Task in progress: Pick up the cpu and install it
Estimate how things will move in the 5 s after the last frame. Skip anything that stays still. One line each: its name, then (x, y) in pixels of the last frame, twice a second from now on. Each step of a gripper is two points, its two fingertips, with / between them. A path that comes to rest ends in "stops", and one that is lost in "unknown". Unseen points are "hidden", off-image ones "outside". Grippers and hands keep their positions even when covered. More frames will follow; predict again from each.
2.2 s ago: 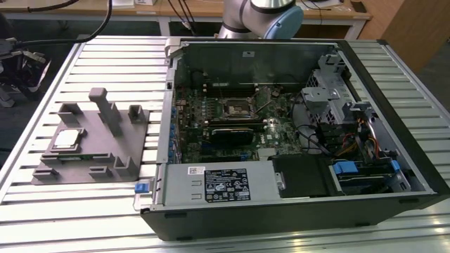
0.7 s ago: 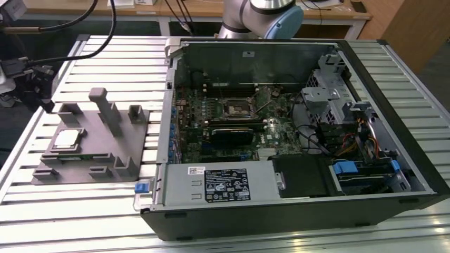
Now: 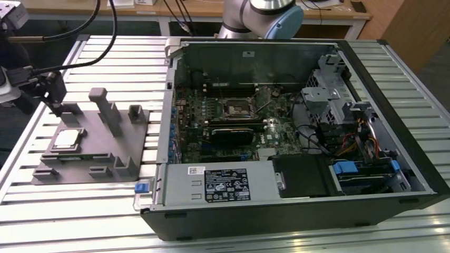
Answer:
gripper: (62, 117)/(37, 116) (68, 120)/(34, 118) (70, 122)/(34, 121) (71, 125)/(36, 123) (73, 128)/(38, 126) (74, 130)/(39, 128) (76, 132)/(41, 131) (76, 132)/(42, 132) (76, 134)/(42, 133) (77, 135)/(44, 135) (80, 136)/(46, 136)

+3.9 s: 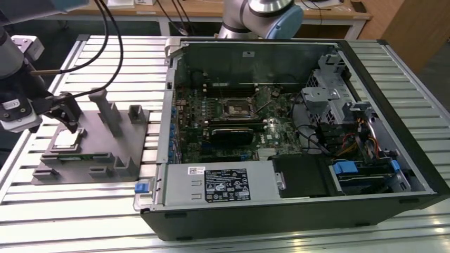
gripper: (76, 133)/(42, 133) (77, 135)/(43, 135) (79, 136)/(46, 136) (81, 138)/(48, 138) (83, 139)/(50, 139) (84, 139)/(52, 139) (84, 140)/(54, 140) stops

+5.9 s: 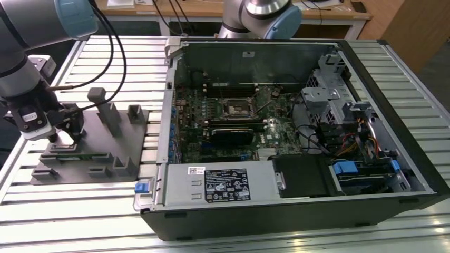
silver square CPU: (65, 139) (65, 138) (64, 137) (62, 135) (61, 134) (61, 133) (59, 132) (58, 130) (56, 129) stops
gripper: (79, 142)/(59, 142) (78, 141)/(59, 142) (77, 140)/(57, 140) (76, 139)/(56, 139) (75, 137)/(55, 137) (75, 137)/(55, 137) (74, 136)/(54, 136) (73, 135)/(53, 135) (72, 133)/(51, 133) stops

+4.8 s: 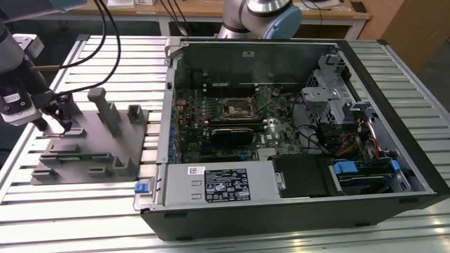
silver square CPU: (54, 126) (53, 125) (52, 124) (51, 122) (49, 121) (48, 119) (47, 118) (45, 116) (44, 115) (43, 113) (41, 111)
gripper: (71, 131)/(50, 131) (70, 130)/(49, 130) (69, 129)/(48, 129) (68, 127)/(46, 127) (66, 125)/(45, 125) (65, 124)/(43, 124) (64, 122)/(42, 122) (63, 120)/(41, 120) (61, 119)/(39, 119) (60, 117)/(37, 117) (59, 115)/(36, 115)

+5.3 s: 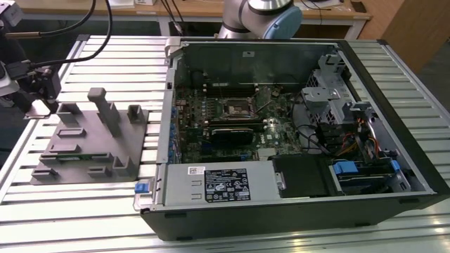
silver square CPU: (39, 110) (37, 107) (35, 105) (33, 103) (30, 100) (28, 97) (25, 93) (21, 90) (18, 86) (14, 81) (11, 77)
gripper: (58, 113)/(35, 113) (56, 111)/(33, 111) (54, 109)/(31, 109) (53, 107)/(29, 107) (51, 104)/(27, 104) (49, 101)/(24, 101) (46, 98)/(21, 98) (44, 95)/(19, 95) (41, 91)/(16, 91) (38, 87)/(12, 87) (35, 83)/(8, 82)

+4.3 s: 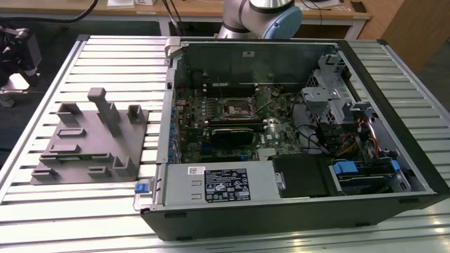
silver square CPU: (15, 83) (12, 78) (9, 74) (5, 69) (2, 65) (1, 61) (1, 57) (0, 54) (2, 51) (7, 52) (12, 52)
gripper: (39, 89)/(14, 89) (36, 84)/(9, 84) (33, 80)/(6, 80) (30, 76)/(3, 76) (27, 72)/outside (23, 67)/outside (19, 61)/outside (20, 59)/outside (26, 59)/outside (32, 59)/(3, 58) (37, 59)/(8, 58)

